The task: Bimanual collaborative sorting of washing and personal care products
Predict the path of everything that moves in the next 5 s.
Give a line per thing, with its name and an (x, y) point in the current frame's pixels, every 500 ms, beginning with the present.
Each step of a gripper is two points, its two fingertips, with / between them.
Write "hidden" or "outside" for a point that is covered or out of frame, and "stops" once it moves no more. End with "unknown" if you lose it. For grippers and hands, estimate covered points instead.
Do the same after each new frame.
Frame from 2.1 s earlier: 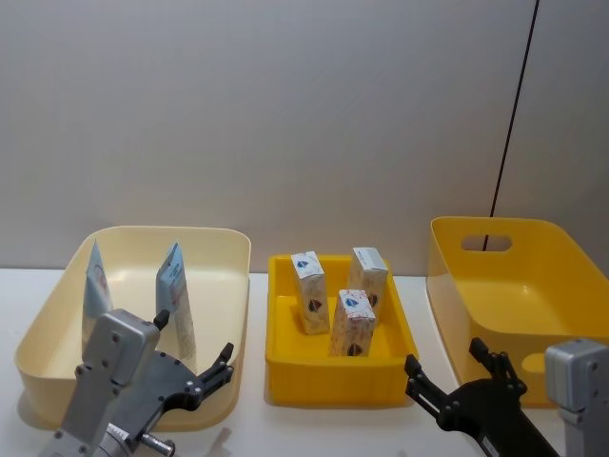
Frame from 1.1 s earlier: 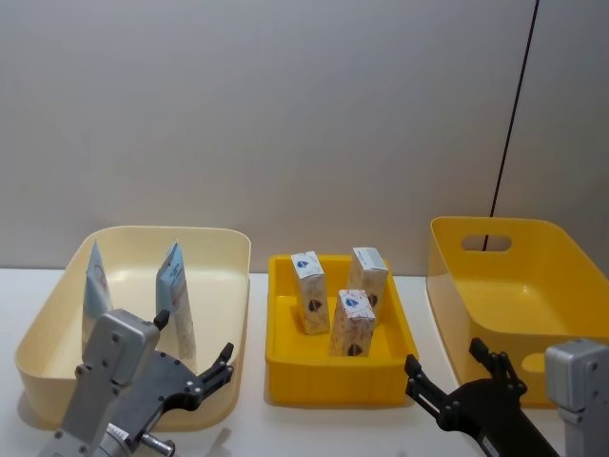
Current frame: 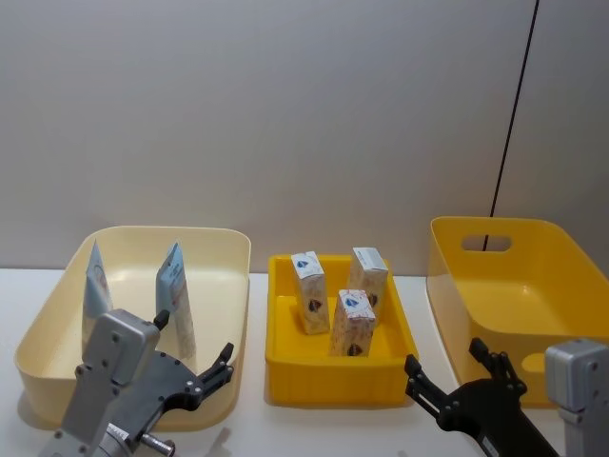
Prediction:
blue and white tube: (176, 312) (176, 312) (176, 312) (176, 312) (176, 312) (176, 312) (179, 311) (189, 310) (218, 269) (246, 228) (304, 240)
left gripper: (165, 313)/(229, 347) (147, 308)/(214, 337) (145, 297)/(209, 319) (142, 286)/(204, 302) (152, 281)/(211, 296) (158, 283)/(217, 295) (167, 285)/(207, 291) (187, 284)/(203, 288) (217, 246)/(231, 251) (246, 208)/(260, 214) (308, 216)/(322, 225)

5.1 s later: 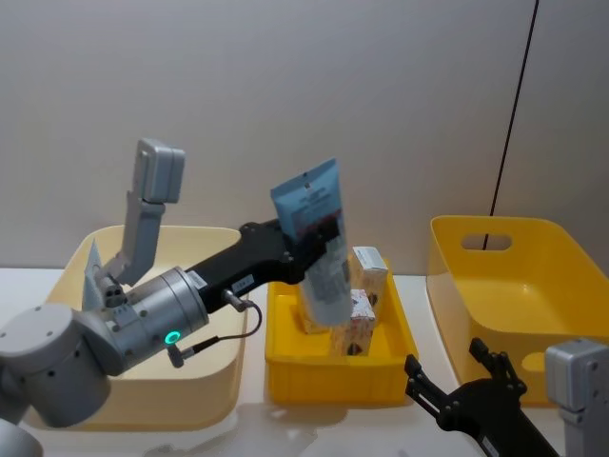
blue and white tube: (316, 243) (322, 250) (328, 256) (330, 259) (329, 260) (329, 260) (329, 260) (354, 252) (397, 237) (441, 222) (509, 202)
left gripper: (321, 218)/(334, 227) (327, 226)/(341, 235) (334, 233)/(347, 242) (336, 236)/(349, 246) (335, 236)/(348, 246) (335, 236)/(348, 246) (335, 236)/(349, 246) (331, 233)/(353, 248) (324, 229)/(359, 252) (317, 224)/(365, 256) (317, 224)/(365, 256)
right gripper: (410, 359)/(476, 343) (407, 355)/(471, 336) (404, 350)/(467, 330) (380, 340)/(441, 315) (343, 326)/(400, 295) (315, 319)/(367, 287) (306, 310)/(345, 286) (330, 297)/(364, 280) (371, 280)/(408, 268) (412, 264)/(452, 256) (478, 240)/(522, 238)

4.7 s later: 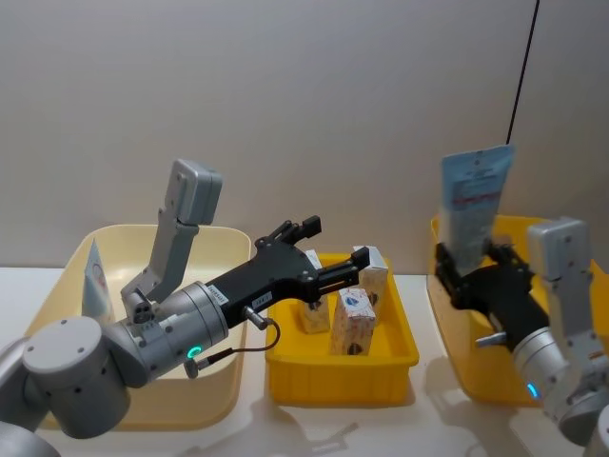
blue and white tube: (473, 208) (533, 197) (567, 197) (562, 212) (557, 249) (551, 286) (548, 305) (547, 310) stops
left gripper: (317, 224)/(365, 256) (317, 224)/(365, 256) (317, 224)/(365, 256) (317, 224)/(365, 256) (317, 224)/(365, 256) (317, 224)/(365, 256) (317, 224)/(365, 256) (315, 226)/(363, 259) (285, 245)/(336, 278) (238, 274)/(294, 307) (190, 303)/(251, 336)
right gripper: (442, 248)/(485, 245) (502, 235)/(547, 233) (536, 233)/(583, 232) (532, 250)/(579, 248) (526, 252)/(582, 250) (520, 254)/(586, 252) (521, 240)/(591, 237) (531, 201)/(603, 200) (521, 200)/(593, 198) (496, 230)/(567, 226) (471, 261)/(540, 253)

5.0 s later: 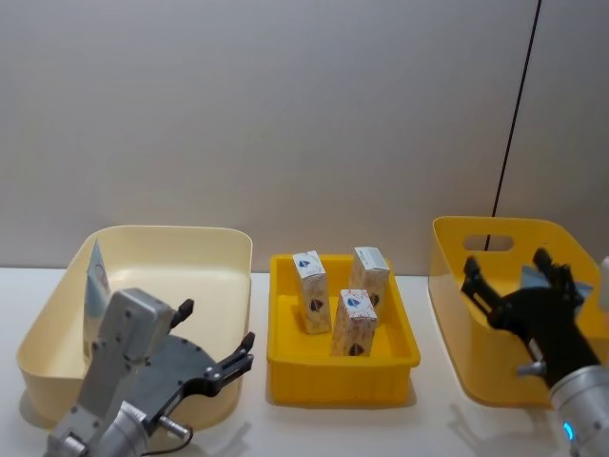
pink floral carton: (353, 328) (353, 328) (353, 328) (353, 328) (353, 328) (355, 326) (355, 326) (354, 320) (364, 295) (410, 247) (507, 210)
left gripper: (190, 303)/(251, 336) (167, 312)/(231, 347) (167, 312)/(231, 347) (167, 312)/(231, 347) (167, 312)/(231, 346) (167, 309)/(231, 343) (167, 309)/(231, 343) (167, 310)/(231, 343) (167, 311)/(231, 344) stops
right gripper: (471, 261)/(540, 253) (423, 338)/(490, 324) (412, 360)/(478, 343) (397, 349)/(461, 332) (366, 325)/(428, 308) (345, 310)/(402, 295) (339, 308)/(382, 296) (340, 301)/(368, 292) (352, 274)/(381, 266) (400, 223)/(432, 217) (499, 187)/(535, 186)

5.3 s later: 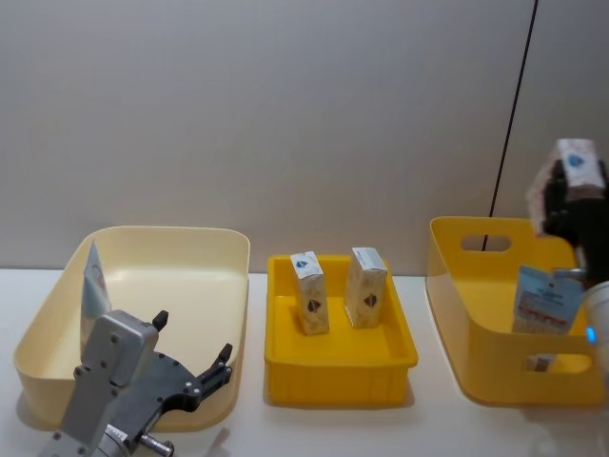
pink floral carton: (565, 188) (607, 217) (597, 244) (587, 270) (561, 290) (524, 305) stops
right gripper: (558, 166)/(598, 167) outside outside (577, 250)/(607, 251) (570, 251)/(607, 253) (558, 253)/(607, 255) (543, 248)/(603, 248) (529, 242)/(597, 242) (503, 253)/(576, 250) (436, 323)/(504, 312) (410, 356)/(475, 339)

